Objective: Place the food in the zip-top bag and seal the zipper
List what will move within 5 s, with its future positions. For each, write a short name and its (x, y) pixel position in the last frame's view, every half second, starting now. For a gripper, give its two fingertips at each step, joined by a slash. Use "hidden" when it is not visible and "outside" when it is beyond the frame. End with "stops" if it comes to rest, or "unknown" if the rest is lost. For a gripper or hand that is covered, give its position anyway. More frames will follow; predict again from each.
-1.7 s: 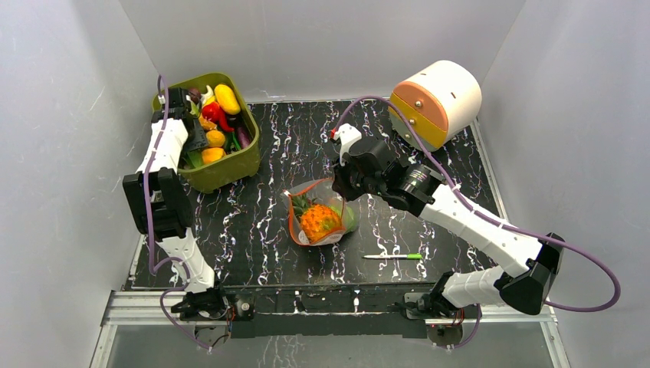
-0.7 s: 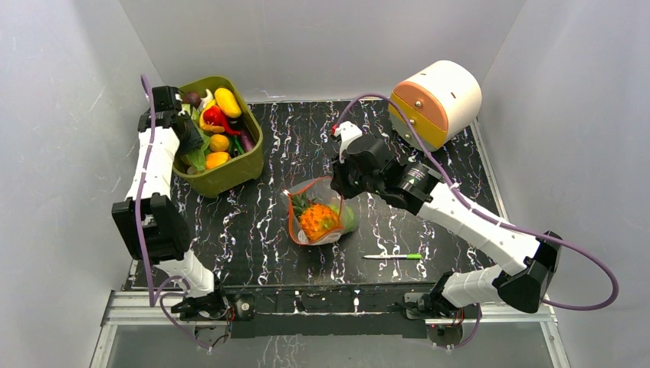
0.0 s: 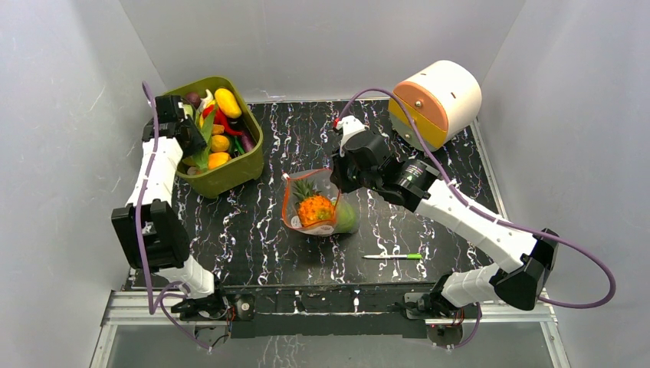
clear zip-top bag with orange zipper: (319, 202) (319, 202) (319, 202) (319, 199) (322, 193) (335, 181) (334, 181) (322, 175) (323, 182) (321, 186) (320, 192)
toy pineapple: (313, 205) (313, 205) (313, 205) (313, 202) (317, 197) (329, 183) (344, 189) (321, 185) (322, 185) (318, 189) (316, 196)
round green fruit: (343, 217) (343, 217) (343, 217) (344, 216) (345, 211) (359, 189) (350, 183) (340, 183) (348, 202) (344, 201) (345, 208)
round orange fruit: (218, 143) (218, 143) (219, 144) (220, 144) (220, 144) (222, 129) (257, 140) (272, 145) (295, 159) (314, 172) (323, 179)
green leafy vegetable: (203, 138) (197, 145) (194, 148) (194, 148) (193, 146) (191, 144) (189, 142) hidden (189, 141) stops
robot's left gripper: (194, 152)/(201, 148) (190, 148)/(209, 140) (203, 139)/(224, 131) (212, 147)/(228, 140) (214, 147)/(228, 141) (217, 130)/(232, 124) (253, 143)/(267, 141) (266, 147)/(276, 145) (298, 167)/(306, 164) (316, 177)/(327, 175) (316, 179)/(329, 180)
robot's right gripper: (332, 178)/(332, 178) (332, 177)/(332, 177) (333, 176)/(333, 176) (333, 173)/(333, 173) (337, 161)/(337, 161) (345, 152)/(345, 152) (342, 140)/(342, 140) (334, 146)/(334, 146) (332, 154)/(332, 154) (331, 158)/(331, 158) (327, 165)/(327, 165)

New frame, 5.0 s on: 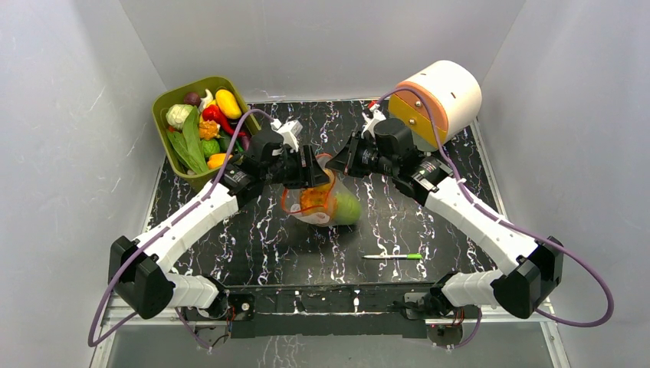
round orange fruit: (323, 179) (324, 178) (329, 179) (336, 185) (342, 184) (340, 179) (343, 182) (342, 182) (341, 181) (337, 179) (336, 177)
robot's left gripper: (316, 180)/(329, 180) (308, 171)/(330, 175) (296, 171)/(319, 174) (296, 186)/(308, 187) (306, 187)/(306, 187) (304, 177)/(304, 177) (296, 166)/(304, 165) (257, 139)/(282, 135) (224, 127)/(250, 125) (206, 118)/(224, 119) (207, 125)/(223, 127)
robot's right gripper: (327, 164)/(327, 164) (332, 165)/(332, 165) (337, 168)/(337, 168) (335, 166)/(335, 166) (334, 184)/(344, 184) (354, 186)/(354, 186) (351, 177)/(351, 177) (345, 180)/(345, 180) (344, 181)/(344, 181) (339, 178)/(339, 178) (337, 173)/(337, 173)

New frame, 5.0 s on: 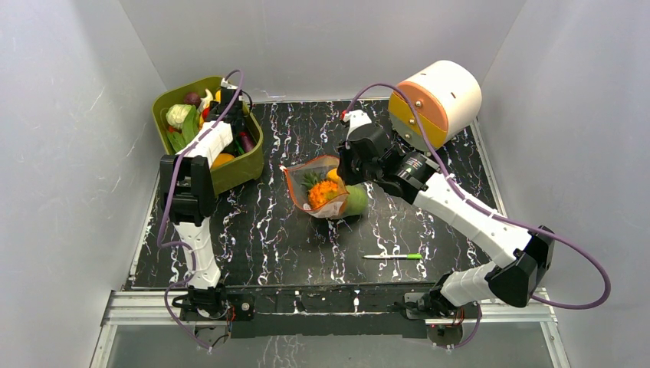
orange fried chicken piece: hidden hidden (221, 130) (244, 137) (266, 145) (287, 156) (300, 165) (302, 165) (304, 167) stops
robot's left gripper: (210, 130)/(218, 131) (213, 130)/(217, 130) (223, 123)/(227, 122) (244, 130)/(248, 129) (262, 144)/(265, 143) (284, 154)/(286, 153) (293, 164)/(296, 163) (296, 162)/(298, 161) (295, 167)/(305, 160) (276, 154)/(298, 146) (245, 138)/(270, 134)
robot's right gripper: (338, 171)/(338, 171) (339, 174)/(339, 174) (336, 174)/(336, 174) (333, 170)/(333, 170) (330, 168)/(330, 168) (330, 165)/(330, 165) (327, 164)/(327, 164) (325, 166)/(325, 166) (325, 167)/(325, 167) (327, 168)/(327, 168) (331, 169)/(331, 169)

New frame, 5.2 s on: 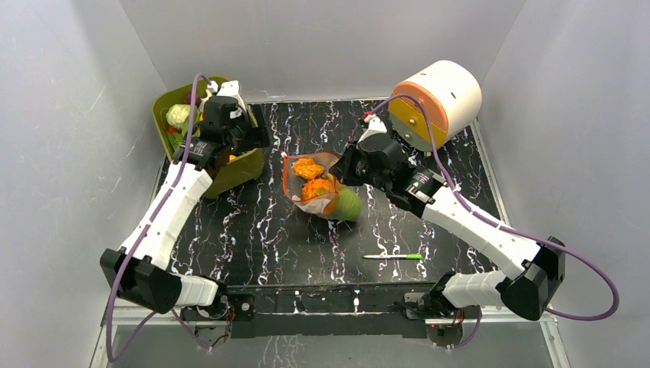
red bell pepper: hidden hidden hidden (213, 115) (213, 115) (213, 115) (215, 112) (230, 115) (265, 139) (298, 166) (307, 177)
robot's left gripper: (243, 138)/(268, 134) (210, 124)/(234, 119) (195, 116)/(220, 109) (203, 118)/(224, 112) (205, 114)/(221, 109) (207, 115)/(222, 111) (209, 119)/(222, 113) (226, 119)/(239, 113) (267, 152)/(278, 148) (299, 175)/(308, 174) (302, 184)/(312, 182)
robot's right gripper: (331, 169)/(331, 169) (333, 170)/(333, 170) (333, 170)/(333, 170) (329, 170)/(329, 170) (328, 171)/(328, 171) (330, 170)/(330, 170) (333, 167)/(333, 167) (333, 168)/(333, 168) (332, 165)/(332, 165) (324, 164)/(324, 164) (316, 161)/(316, 161)

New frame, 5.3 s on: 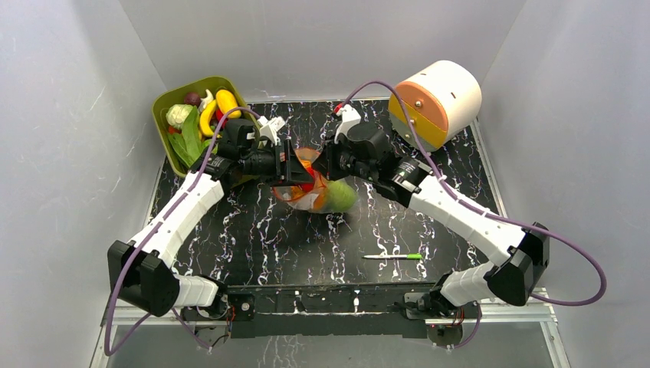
round green fruit: (340, 196) (333, 205) (339, 200) (330, 209) (333, 209) (337, 205) stops
orange fried chicken piece: (304, 167) (299, 170) (299, 165) (296, 169) (294, 174) stops
robot's left gripper: (304, 183)/(313, 181) (300, 180)/(316, 177) (299, 177)/(304, 177) (305, 183)/(309, 182) (299, 183)/(315, 180) (274, 155)/(299, 152) (240, 147)/(265, 145) (221, 138)/(239, 135) (207, 132)/(222, 127) (221, 132)/(229, 129) (222, 127)/(229, 124)
robot's right gripper: (312, 165)/(312, 165) (313, 168)/(313, 168) (317, 164)/(317, 164) (311, 171)/(311, 171) (317, 169)/(317, 169) (325, 170)/(325, 170) (328, 175)/(328, 175) (326, 178)/(326, 178) (324, 178)/(324, 178) stops

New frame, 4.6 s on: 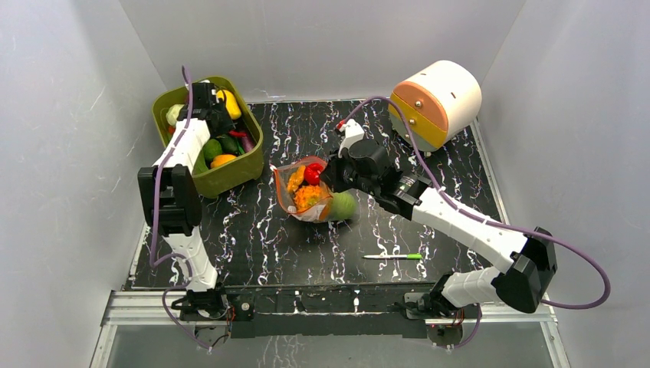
clear zip-top bag with orange zipper: (312, 190) (313, 189) (313, 189) (313, 189) (313, 189) (313, 188) (316, 184) (316, 174) (308, 170) (301, 179) (299, 185)
toy pineapple: (309, 197) (309, 196) (309, 196) (309, 196) (309, 195) (309, 194) (313, 188) (312, 178) (302, 175) (296, 185) (292, 191)
round green fruit: (340, 205) (340, 205) (340, 205) (340, 205) (340, 205) (340, 206) (342, 204) (339, 197) (326, 195) (321, 204) (321, 209)
orange fried chicken piece: (296, 179) (296, 177) (297, 177) (297, 177) (297, 176) (298, 175) (306, 168) (311, 157) (305, 151) (298, 159) (293, 165)
red bell pepper: (315, 174) (315, 172) (315, 172) (315, 172) (315, 172) (316, 170) (323, 164) (325, 154) (316, 151) (309, 159) hidden
long red chili pepper: (226, 125) (226, 125) (226, 125) (224, 126) (220, 122) (230, 126) (257, 143) (281, 160) (288, 165) (284, 162) (279, 167)
yellow squash: (227, 103) (227, 103) (228, 104) (231, 109) (237, 122) (240, 127) (241, 127) (241, 127) hidden hidden (241, 127)
robot's left gripper: (221, 132)/(230, 128) (222, 127)/(228, 124) (225, 128)/(228, 126) (223, 129)/(226, 128) (214, 125)/(217, 123) (229, 135)/(233, 133) (256, 147)/(258, 146) (285, 168)/(287, 168) (284, 169)/(287, 167) (281, 167)/(284, 165) (277, 171)/(280, 169)
robot's right gripper: (320, 175)/(320, 175) (321, 174)/(321, 174) (322, 173)/(322, 173) (322, 173)/(322, 173) (323, 172)/(323, 172) (324, 171)/(324, 171) (328, 164)/(328, 164) (322, 150)/(322, 150) (309, 149)/(309, 149) (296, 163)/(296, 163) (287, 173)/(287, 173)

